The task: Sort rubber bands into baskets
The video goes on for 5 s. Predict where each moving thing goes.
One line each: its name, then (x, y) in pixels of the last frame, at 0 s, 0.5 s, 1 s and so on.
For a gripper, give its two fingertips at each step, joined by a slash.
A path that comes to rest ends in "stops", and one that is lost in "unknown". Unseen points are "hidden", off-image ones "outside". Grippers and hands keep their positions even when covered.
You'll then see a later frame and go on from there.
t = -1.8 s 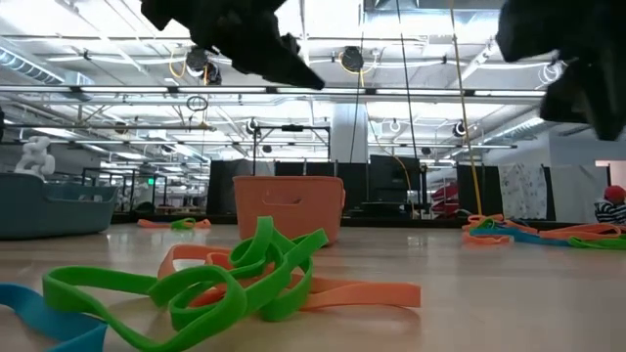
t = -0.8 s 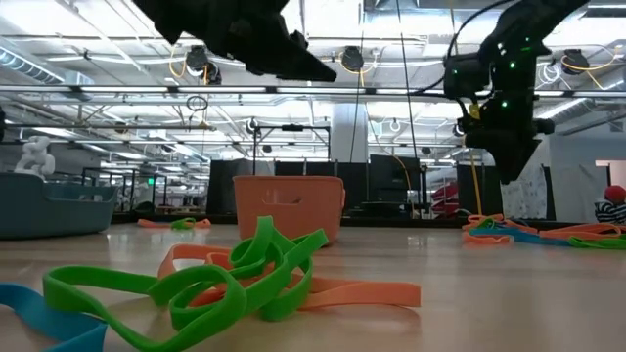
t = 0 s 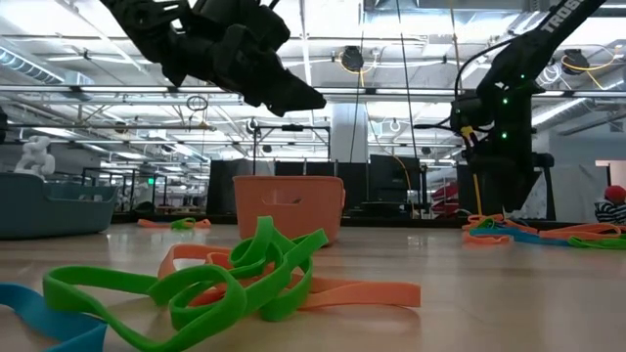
blue rubber band: (501, 227) (501, 227) (501, 227) (501, 227) (501, 227) (501, 227) (501, 227) (501, 226) (503, 223) (470, 186) (467, 183)
robot's left gripper: (324, 104)/(320, 99) (321, 110)/(316, 105) (321, 108)/(316, 103) (321, 109)/(316, 103) (328, 95)/(323, 90) (325, 101)/(321, 96) (325, 101)/(321, 96) (324, 105)/(320, 100) (325, 104)/(320, 100) (328, 97)/(323, 92) (348, 100)/(344, 95)
robot's right gripper: (511, 213)/(517, 211) (509, 215)/(515, 214) (509, 215)/(515, 214) (508, 215)/(513, 214) (501, 210)/(502, 208) (510, 209)/(508, 206) (528, 225)/(524, 221) (527, 233)/(523, 230) (514, 208)/(514, 208) (477, 158)/(477, 158) (465, 142)/(465, 142)

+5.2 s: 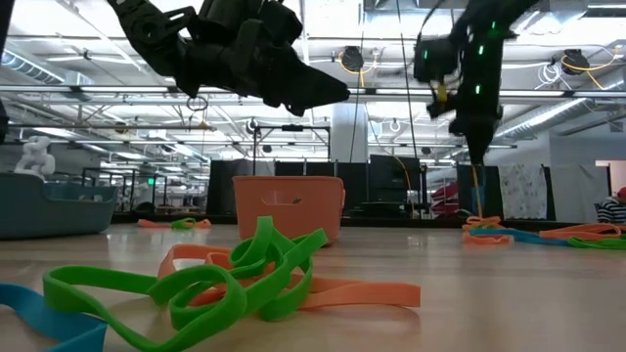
blue rubber band: (476, 194) (485, 225) (487, 222) (490, 218) (492, 215) (494, 224) (494, 225) (494, 225) (494, 225) (490, 222) (463, 197)
robot's right gripper: (476, 167)/(476, 167) (497, 218)/(497, 218) (470, 212)/(470, 212) (476, 162)/(476, 162) (497, 193)/(497, 193) (493, 214)/(493, 214) (496, 218)/(499, 215) (499, 215)/(504, 212) (502, 228)/(508, 225) (502, 228)/(503, 228) (465, 198)/(465, 198)

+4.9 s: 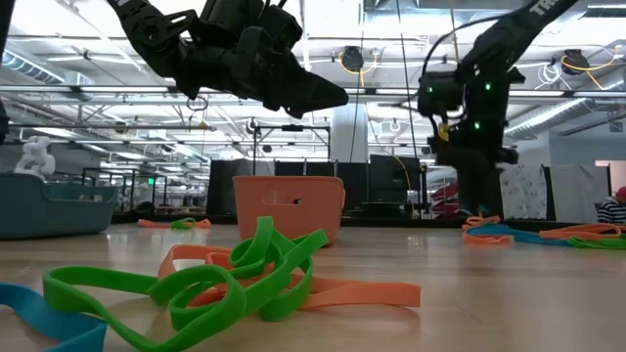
blue rubber band: (474, 210) (415, 146) (379, 96) (379, 90) (375, 90) (370, 91) (361, 97) (331, 163) (299, 179) hidden hidden
robot's left gripper: (347, 99)/(343, 95) (356, 81)/(352, 74) (358, 78)/(357, 73) (358, 77)/(357, 71) (359, 76)/(357, 70) (358, 74)/(357, 73) (356, 83)/(356, 83) (311, 149)/(311, 148) (299, 173)/(298, 173) (299, 175)/(297, 176) (257, 143)/(254, 143)
robot's right gripper: (473, 208)/(474, 208) (391, 134)/(391, 134) (372, 99)/(372, 99) (370, 91)/(370, 91) (363, 89)/(363, 89) (361, 85)/(361, 85) (366, 92)/(365, 98) (394, 140)/(393, 144) (391, 139)/(390, 142) (402, 149)/(400, 151) (408, 153)/(407, 156)

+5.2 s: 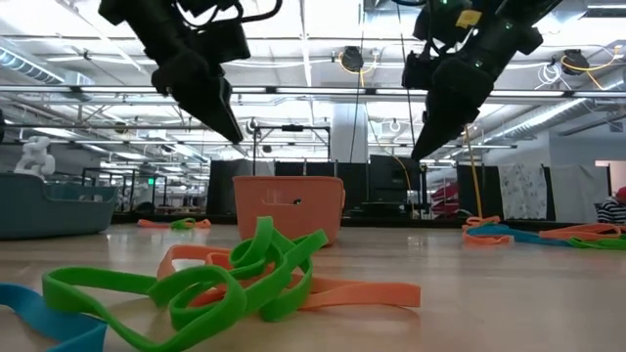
blue rubber band: (511, 234) (511, 234) (511, 234) (511, 234) (511, 234) (506, 233) (482, 224) (478, 207) (517, 218) (507, 233) (507, 233)
blue rubber band: (541, 240) (541, 240) (541, 240) (541, 240) (541, 240) (539, 239) (523, 236) (502, 226) (522, 224) (530, 236) (530, 236)
robot's left gripper: (238, 142)/(235, 143) (255, 155)/(254, 155) (264, 140)/(263, 138) (264, 140)/(263, 138) (263, 141)/(262, 138) (264, 140)/(263, 137) (264, 140)/(263, 137) (270, 136)/(268, 133) stops
robot's right gripper: (414, 157)/(413, 160) (443, 183)/(447, 183) (468, 216)/(473, 215) (494, 223)/(495, 225) (509, 228)/(508, 228) (513, 240)/(512, 240) (485, 228)/(485, 228) (482, 210)/(482, 210) (520, 216)/(520, 216) (492, 211)/(492, 214) (497, 214)/(496, 216)

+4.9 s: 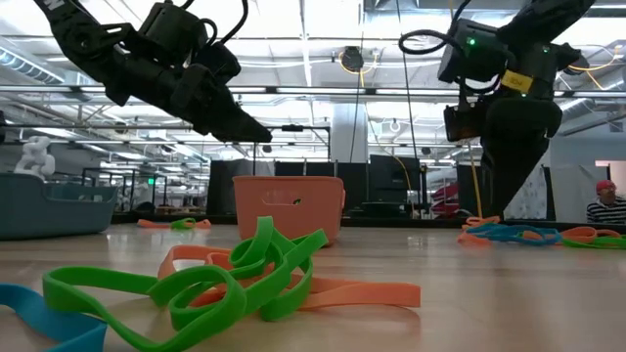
blue rubber band: (507, 233) (507, 233) (507, 234) (507, 234) (496, 215) (479, 183) (436, 127) (419, 96) (422, 96) (420, 95) (397, 99)
robot's left gripper: (271, 139)/(268, 136) (271, 139)/(268, 136) (271, 139)/(268, 136) (271, 139)/(268, 136) (270, 140)/(268, 136) (273, 133)/(270, 129) (306, 78)/(300, 72) (375, 79)/(373, 76) (403, 94)/(400, 91) (402, 92)/(402, 92) (390, 94)/(390, 94)
robot's right gripper: (497, 210)/(496, 213) (511, 229)/(510, 231) (506, 224)/(505, 228) (500, 222)/(499, 225) (508, 248)/(507, 247) (499, 220)/(498, 220) (424, 114)/(424, 114) (416, 87)/(416, 87) (419, 87)/(419, 87) (419, 87)/(419, 87) (431, 90)/(419, 101)

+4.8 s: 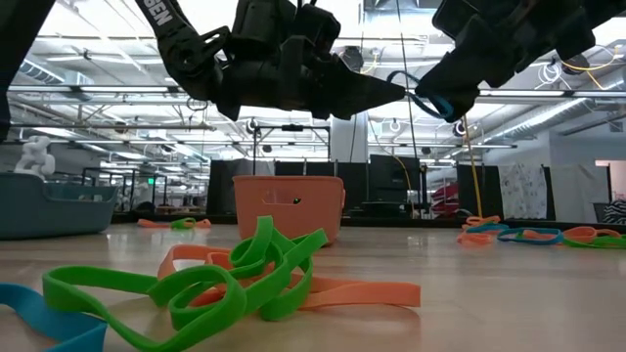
blue rubber band: (420, 95) (359, 116) (295, 169) hidden hidden hidden hidden hidden hidden hidden hidden
blue rubber band: hidden hidden hidden hidden hidden hidden hidden hidden hidden (593, 18) (527, 12)
robot's left gripper: (402, 93)/(402, 93) (337, 108)/(337, 108) (284, 168)/(283, 168) (290, 171)/(283, 171) (278, 124)/(267, 118) (267, 86)/(249, 74) (307, 17)/outside (312, 15)/outside (314, 19)/outside (315, 14)/outside (360, 10)/outside
robot's right gripper: (421, 86)/(416, 92) (441, 100)/(425, 114) (438, 95)/(423, 110) (438, 95)/(422, 109) (446, 70)/(430, 93) outside outside outside outside outside outside

